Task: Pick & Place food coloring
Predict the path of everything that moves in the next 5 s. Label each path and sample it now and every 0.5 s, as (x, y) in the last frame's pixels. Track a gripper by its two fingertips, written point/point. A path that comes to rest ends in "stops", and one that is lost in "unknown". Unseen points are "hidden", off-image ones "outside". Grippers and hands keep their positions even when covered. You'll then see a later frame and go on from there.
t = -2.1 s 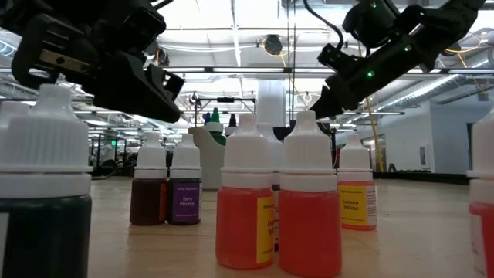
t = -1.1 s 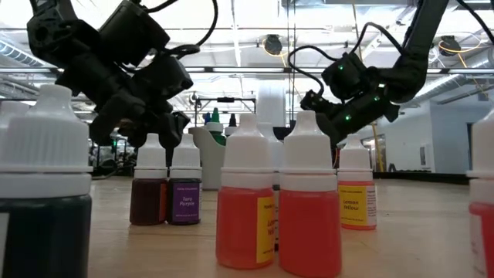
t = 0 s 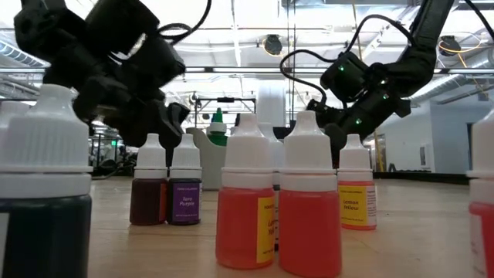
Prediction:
robot's left gripper: (196, 157)/(195, 157) (192, 66)/(191, 65) (202, 61)/(201, 59) (203, 60)/(202, 58) (203, 59)/(202, 58) (205, 53)/(204, 52) (208, 40)/(207, 38) (197, 46)/(195, 44) (195, 43)/(194, 42) (193, 48)/(191, 47) (193, 49)/(191, 47)
robot's right gripper: (298, 176)/(298, 176) (306, 165)/(306, 165) (307, 165)/(307, 165) (304, 160)/(304, 160) (312, 162)/(312, 162) (340, 117)/(340, 117) outside outside outside outside outside

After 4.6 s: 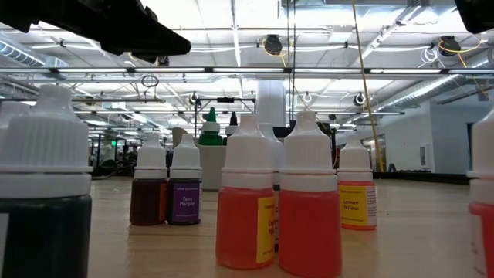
large purple-capped bottle: hidden hidden hidden hidden hidden (467, 88) (392, 47) (317, 6) (262, 52) (240, 104) (236, 132)
robot's left gripper: (193, 49)/(191, 47) (193, 49)/(191, 47) (193, 49)/(191, 47) (192, 52)/(190, 50) (192, 52)/(190, 50) (192, 52)/(190, 51) (194, 45)/(193, 44) (198, 33)/(197, 31) (197, 51)/(195, 50) (198, 54)/(197, 53) (198, 55)/(196, 54)
robot's right gripper: outside outside outside/(492, 14) outside outside outside/(431, 21) outside outside (259, 25)/(259, 29) (235, 80)/(237, 82) (228, 116)/(231, 116)

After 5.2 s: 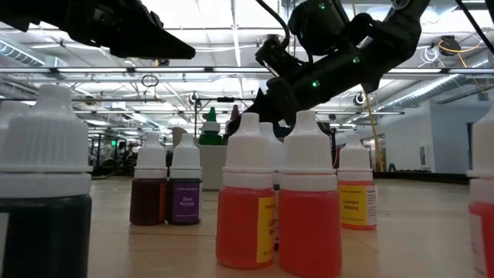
robot's left gripper: (198, 54)/(197, 54) (198, 55)/(197, 55) (189, 77)/(188, 77) (184, 80)/(182, 80) (179, 90)/(178, 89) (194, 91)/(193, 90) (185, 64)/(183, 62) (164, 18)/(159, 14) (222, 49)/(219, 47) (221, 69)/(220, 66) (202, 80)/(179, 47)
robot's right gripper: (228, 128)/(231, 127) (228, 132)/(230, 131) (227, 120)/(231, 120) (236, 92)/(240, 94) (309, 59)/(303, 64) (331, 76)/(331, 76) (337, 80)/(337, 80) (337, 82)/(337, 82) (337, 84)/(337, 84) (340, 90)/(340, 90) (340, 100)/(340, 100)

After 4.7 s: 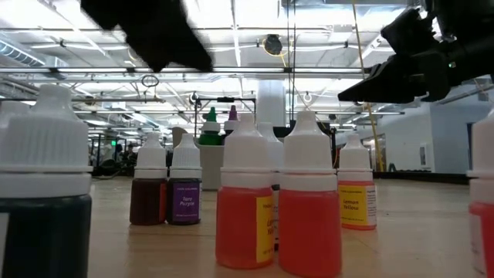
small dark red dropper bottle: (150, 182) (150, 182) (150, 182) (150, 182) (150, 182) (150, 182) (147, 111) hidden (267, 90) (285, 127) hidden
robot's left gripper: (214, 69)/(210, 61) (174, 120)/(142, 95) (156, 158)/(125, 149) (169, 156)/(145, 148) (160, 181)/(132, 179) (172, 177)/(154, 174) (143, 145)/(134, 140) outside (270, 93)/(271, 92) (287, 129)/(288, 129) (289, 161)/(291, 161)
robot's right gripper: (338, 94)/(338, 94) (340, 101)/(340, 101) (340, 101)/(340, 101) (340, 101)/(340, 101) (341, 102)/(341, 102) stops

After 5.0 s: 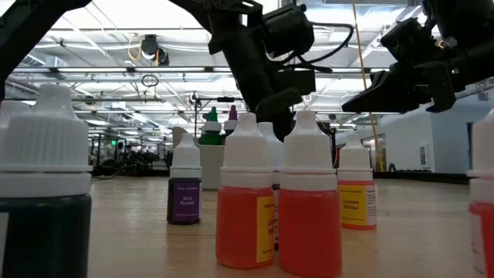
small dark red dropper bottle: hidden hidden hidden (287, 123) (283, 102) hidden hidden hidden hidden hidden hidden
robot's left gripper: (289, 161)/(291, 161) (289, 167)/(291, 168) (293, 160)/(295, 161) (287, 112)/(289, 112) (280, 123)/(282, 124) (279, 167)/(281, 169) (282, 165)/(286, 168) (282, 100)/(283, 102) (259, 55)/(259, 51) (223, 113)/(223, 113) (194, 101)/(194, 101)
robot's right gripper: (342, 106)/(342, 106) (342, 106)/(342, 106) (342, 106)/(342, 106) (342, 106)/(342, 106) (342, 106)/(342, 106) (342, 106)/(342, 106) (342, 106)/(342, 106) (343, 107)/(342, 107) (343, 108)/(343, 108) (342, 101)/(342, 101) (340, 88)/(340, 88)

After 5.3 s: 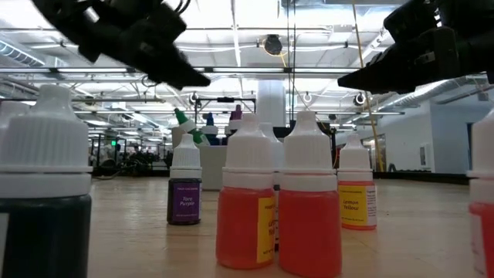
large green-capped bottle: (199, 145) (214, 148) hidden hidden hidden hidden hidden hidden hidden hidden hidden
robot's left gripper: (212, 85)/(212, 85) (215, 91)/(211, 89) (235, 100)/(229, 103) (241, 97)/(242, 99) (233, 51)/(233, 51) (228, 70)/(228, 70) (190, 83)/(190, 83) (153, 89)/(153, 89) stops
robot's right gripper: (337, 79)/(337, 79) (339, 86)/(339, 86) (339, 86)/(339, 86) (339, 86)/(339, 86) (339, 86)/(339, 86) (339, 86)/(339, 86) (343, 81)/(343, 81) (341, 72)/(341, 72) (321, 21)/(321, 21) outside outside/(320, 35)

